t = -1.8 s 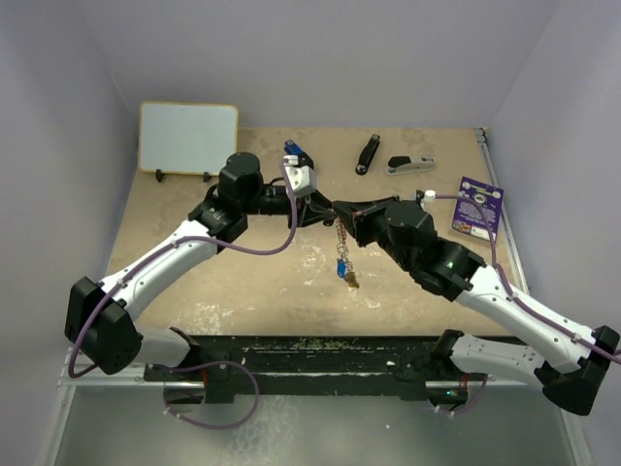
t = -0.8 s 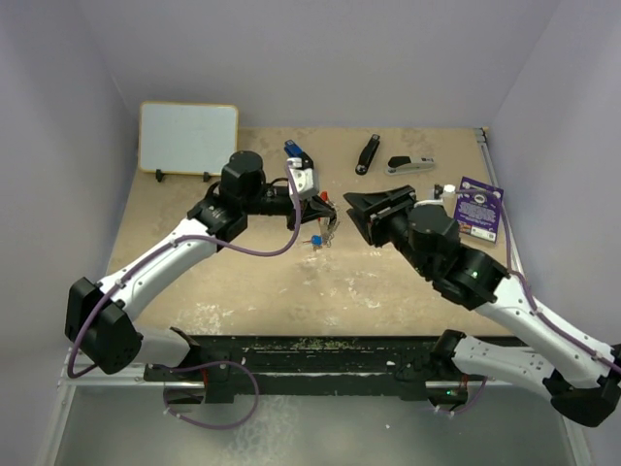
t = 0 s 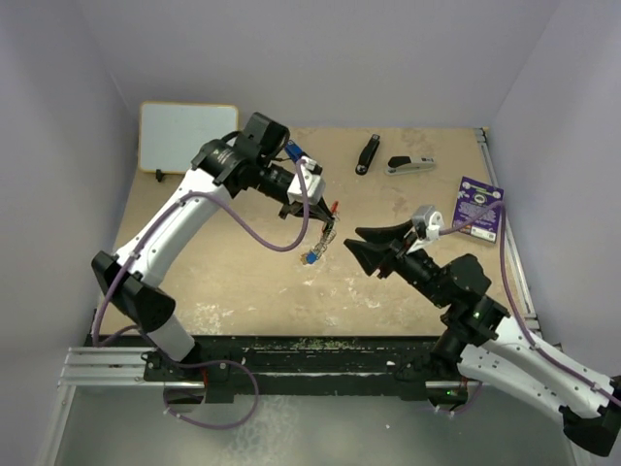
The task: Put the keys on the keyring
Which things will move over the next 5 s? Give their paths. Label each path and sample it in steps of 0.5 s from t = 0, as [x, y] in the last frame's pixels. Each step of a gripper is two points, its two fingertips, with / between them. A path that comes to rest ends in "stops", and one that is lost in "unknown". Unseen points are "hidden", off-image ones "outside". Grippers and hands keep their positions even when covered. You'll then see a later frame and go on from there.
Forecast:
red-handled keyring with tagged keys: [325, 235] [328, 243] [341, 244] [333, 241] [332, 242] [331, 243] [330, 243] [333, 240] [341, 236] [330, 238] [335, 236]
robot's left gripper: [334, 220]/[334, 220] [337, 223]/[337, 223] [339, 219]/[339, 219] [341, 219]/[341, 219] [340, 219]/[340, 219] [338, 220]/[338, 220] [336, 212]/[335, 214] [334, 210]/[330, 217] [331, 202]/[328, 209] [335, 202]/[332, 209] [329, 204]/[326, 212]
robot's right gripper: [345, 239]/[354, 229] [343, 228]/[351, 217] [338, 223]/[342, 215] [342, 222]/[346, 215] [340, 214]/[341, 212] [335, 210]/[335, 210] [337, 208]/[337, 208] [337, 206]/[337, 206] [341, 204]/[341, 204] [334, 203]/[334, 203] [341, 199]/[341, 199]

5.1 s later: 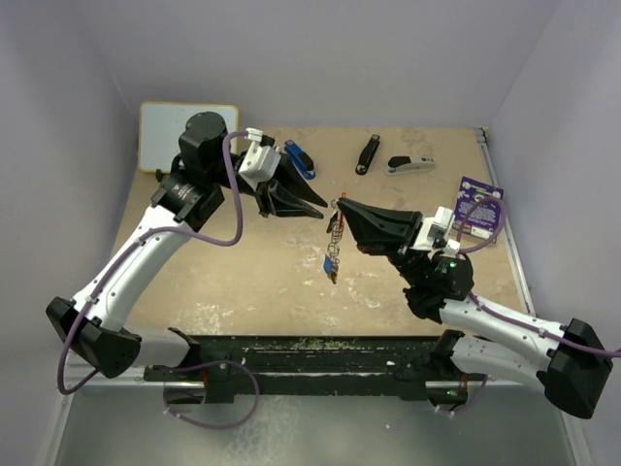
red-handled keyring with tagged keys: [336, 236] [335, 228] [336, 234] [332, 230] [331, 232] [328, 233] [318, 235] [313, 263] [317, 252] [313, 247] [313, 253]
robot's left gripper: [328, 204]/[325, 212] [332, 196]/[330, 204] [331, 199]/[329, 207] [331, 199]/[328, 206] [332, 202]/[330, 205] [329, 203]/[329, 203] [325, 218]/[325, 218] [318, 227]/[318, 227] [318, 225]/[318, 225] [320, 223]/[320, 223] [323, 222]/[323, 222]
robot's right gripper: [341, 198]/[341, 198] [338, 197]/[338, 197] [338, 197]/[338, 197] [333, 198]/[333, 198] [332, 198]/[332, 198] [333, 201]/[336, 196] [342, 202]/[355, 187] [327, 223]/[336, 214] [321, 227]/[328, 218] [313, 228]/[321, 219] [315, 225]/[318, 220]

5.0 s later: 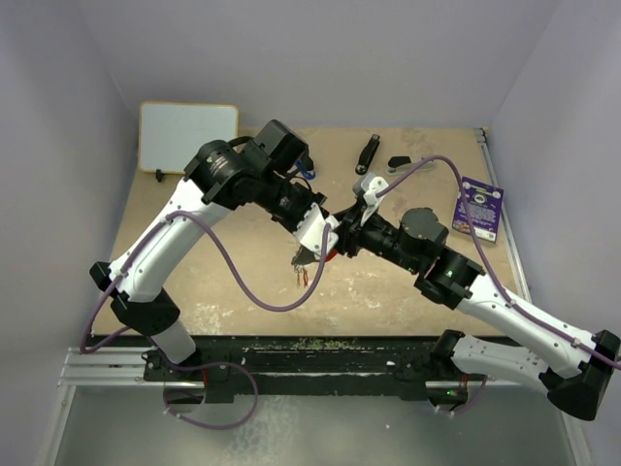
red-handled keyring with tagged keys: [313, 253] [313, 247] [329, 249] [327, 256] [315, 269] [309, 286] [321, 298] [326, 315] [327, 322] stops
robot's left gripper: [323, 222]/[323, 222] [323, 222]/[323, 222] [337, 202]/[336, 206] [324, 198]/[323, 202] [322, 235]/[318, 244] [318, 249]/[308, 267] [319, 260]/[308, 278] [315, 258]/[315, 259] [266, 185]/[271, 199] [250, 183]/[260, 206] [245, 184]/[260, 215]
robot's right gripper: [314, 226]/[319, 220] [315, 223]/[315, 223] [336, 229]/[336, 229] [337, 244]/[337, 244] [323, 258]/[323, 258] [312, 264]/[312, 264] [310, 258]/[310, 258] [315, 241]/[315, 241] [313, 260]/[326, 251] [330, 302]/[346, 294] [323, 309]/[340, 298]

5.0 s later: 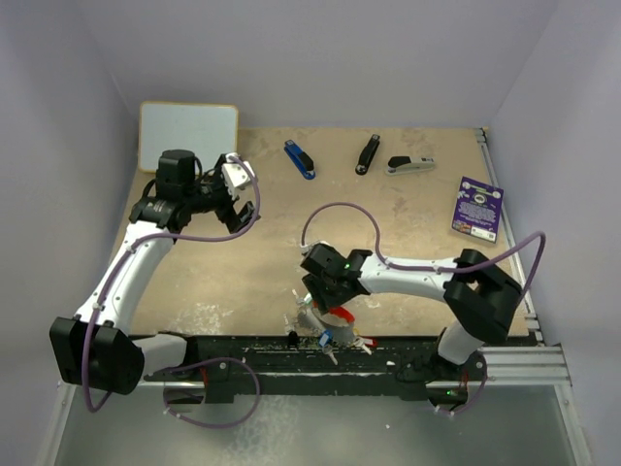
red-handled keyring with tagged keys: [328, 323] [338, 304] [344, 283] [344, 282] [344, 282] [344, 282] [345, 282] [346, 282] [348, 280] [348, 280] [342, 276]
robot's left gripper: [245, 184]/[260, 215] [245, 181]/[260, 213] [272, 197]/[281, 229] [307, 243]/[309, 272] [259, 196]/[275, 220] stops
robot's right gripper: [323, 309]/[340, 298] [338, 284]/[355, 279] [347, 255]/[363, 252] [340, 236]/[351, 234] [323, 250]/[327, 249] [315, 263]/[319, 263] [319, 272]/[323, 272] [320, 269]/[325, 268] [318, 262]/[320, 262] [319, 261]/[323, 261] [323, 259]/[323, 259]

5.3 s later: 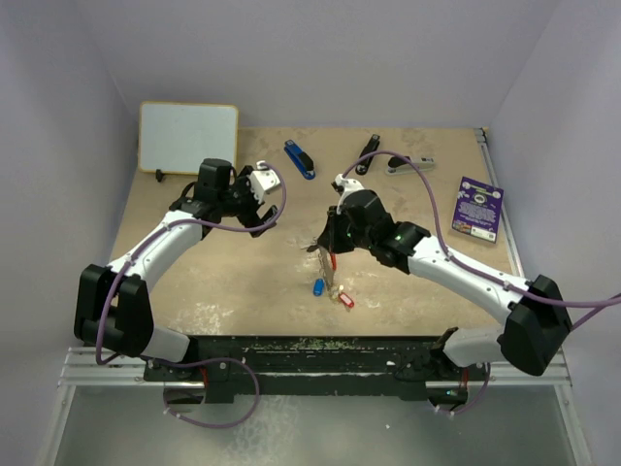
red-handled keyring with tagged keys: [329, 268] [321, 265] [320, 268] [324, 275] [325, 280] stops
robot's left gripper: [260, 197]/[276, 223] [271, 202]/[282, 230] [296, 208]/[294, 242] [319, 233]/[311, 263] [294, 204]/[297, 234] [280, 184]/[290, 215] [231, 169]/[255, 191] [213, 165]/[242, 185] [206, 161]/[237, 180] [200, 168]/[233, 186] [202, 172]/[234, 190]
robot's right gripper: [320, 241]/[320, 241] [323, 237]/[323, 237] [325, 249]/[325, 249] [326, 252]/[326, 252] [329, 262]/[329, 262] [348, 233]/[348, 233] [358, 190]/[382, 190] [375, 191]/[401, 191] [381, 189]/[416, 187] stops

